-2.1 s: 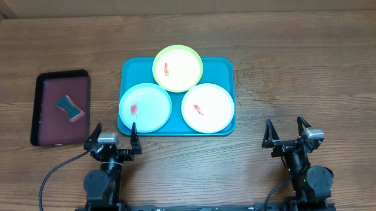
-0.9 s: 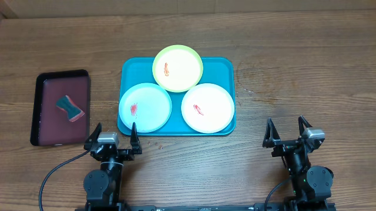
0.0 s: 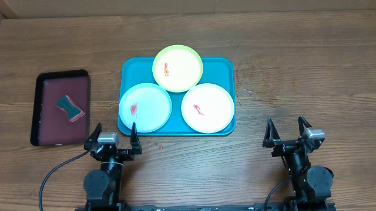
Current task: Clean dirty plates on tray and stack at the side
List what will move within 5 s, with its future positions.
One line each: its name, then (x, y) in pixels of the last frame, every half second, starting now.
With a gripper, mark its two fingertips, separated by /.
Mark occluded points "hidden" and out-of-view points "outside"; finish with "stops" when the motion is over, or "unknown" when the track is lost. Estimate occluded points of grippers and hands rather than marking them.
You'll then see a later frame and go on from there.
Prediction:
robot's left gripper: (102, 124)/(133, 124) (102, 124)/(133, 124) (102, 124)/(133, 124) (102, 124)/(133, 124) (102, 124)/(133, 124) (103, 124)/(134, 123) (124, 116)/(141, 123) (84, 123)/(111, 114) (51, 86)/(90, 69) (15, 87)/(41, 60) (44, 105)/(66, 85)

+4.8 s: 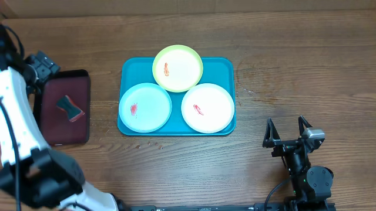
green and pink sponge: (70, 108) (70, 108) (70, 108) (68, 110) (67, 112) (66, 114) (66, 116) (54, 87) (51, 94) (78, 97) (111, 95)
robot's left gripper: (30, 96)/(54, 73) (54, 111)/(73, 94) (59, 117)/(75, 101) (62, 120)/(80, 103) (73, 123)/(80, 117) (61, 124)/(81, 106) (67, 116)/(67, 116) (54, 87)/(55, 87) (46, 88)/(46, 88) (36, 83)/(36, 83) (74, 57)/(74, 57)

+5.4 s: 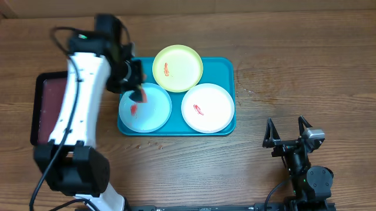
green and pink sponge: (138, 94) (142, 100) (146, 106) (149, 109) stops
robot's left gripper: (140, 88)/(140, 88) (149, 107)/(149, 107) (142, 109)/(152, 105) (133, 92)/(145, 88) (133, 94)/(145, 90) (133, 94)/(145, 90) (133, 94)/(145, 90) (133, 94)/(145, 89) (133, 92)/(145, 88) (139, 102)/(150, 98) (142, 111)/(154, 107)

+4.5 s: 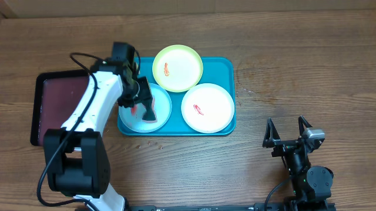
robot's left gripper: (139, 102)/(150, 98) (142, 111)/(154, 107) (143, 110)/(154, 106) (143, 109)/(153, 106) (145, 110)/(151, 107) (146, 109)/(150, 108) (146, 108)/(150, 107) (148, 108)/(149, 107) (147, 98)/(147, 98) (146, 100)/(146, 100) (144, 106)/(145, 106)

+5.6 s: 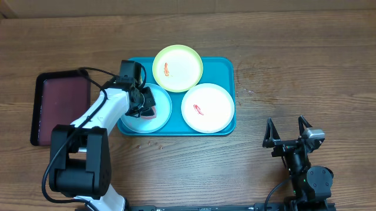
green and pink sponge: (147, 108) (131, 118) (142, 93) (126, 101) (125, 104) (125, 104) (125, 103) (136, 100) (146, 113) (139, 118) (143, 114)
robot's left gripper: (146, 106)/(146, 106) (122, 117)/(122, 117) (139, 88)/(139, 88) (124, 95)/(124, 95) (122, 98)/(122, 98) (122, 98)/(122, 98) (122, 96)/(122, 96) (133, 94)/(133, 94) (144, 107)/(144, 107) (132, 116)/(132, 116) (137, 96)/(137, 95)
robot's right gripper: (269, 119)/(299, 117) (269, 119)/(299, 117) (266, 125)/(294, 109) (255, 83)/(282, 74) (177, 83)/(199, 77) (166, 92)/(177, 90) (167, 100)/(176, 99) (170, 105)/(172, 105) stops

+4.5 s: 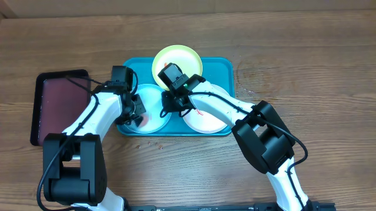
green and pink sponge: (139, 118) (143, 114) (148, 110) (147, 105) (122, 96) (83, 107) (82, 121) (84, 125) (84, 125) (85, 123) (89, 120)
light blue plate: (145, 108) (145, 108) (145, 108) (146, 108) (148, 108) (149, 83) (147, 70) (147, 76) (211, 56) (273, 63) (267, 70)
robot's left gripper: (132, 116)/(132, 116) (137, 96)/(137, 95) (156, 99)/(156, 99) (138, 106)/(139, 106) (114, 90)/(114, 90) (72, 104)/(72, 104) (75, 117)/(75, 117) (76, 119)/(77, 119) (77, 118)/(77, 118) (78, 116)/(78, 116) (82, 113)/(82, 113)
robot's right gripper: (172, 106)/(172, 106) (172, 106)/(172, 106) (171, 106)/(171, 106) (171, 106)/(172, 106) (172, 104)/(172, 104) (174, 66)/(174, 66) (166, 61)/(166, 61) (175, 66)/(175, 66) (243, 56)/(243, 56) (295, 75)/(295, 75) (282, 80)/(291, 85)

